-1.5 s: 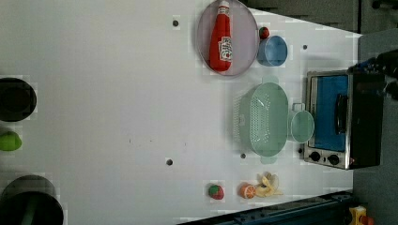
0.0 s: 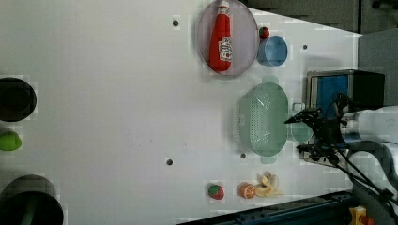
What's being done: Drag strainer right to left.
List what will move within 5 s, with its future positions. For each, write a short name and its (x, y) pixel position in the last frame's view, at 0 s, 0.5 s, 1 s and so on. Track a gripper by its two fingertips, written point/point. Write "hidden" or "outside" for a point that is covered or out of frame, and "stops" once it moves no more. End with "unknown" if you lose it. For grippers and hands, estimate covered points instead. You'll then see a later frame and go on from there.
green oval strainer: (264, 120) (264, 120) (264, 120) (262, 120) (248, 119) (228, 124) (216, 119) (198, 116) (177, 115) (148, 120) (143, 126)
robot gripper: (285, 122)/(297, 148) (263, 116)/(271, 141) (251, 111)/(255, 136) (249, 108)/(250, 136) (234, 109)/(237, 138) (213, 110)/(216, 141) (195, 104)/(196, 135) (176, 102)/(177, 133) (154, 101)/(156, 133) (119, 109)/(123, 142) (114, 119)/(118, 152)

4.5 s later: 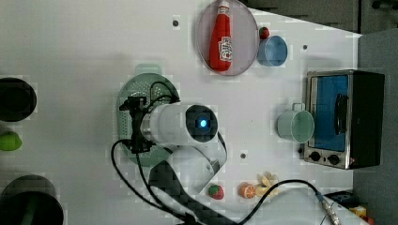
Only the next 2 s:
green oval strainer: (149, 119) (143, 126) stops
robot gripper: (119, 108)/(123, 142) (114, 119)/(118, 152) outside outside outside

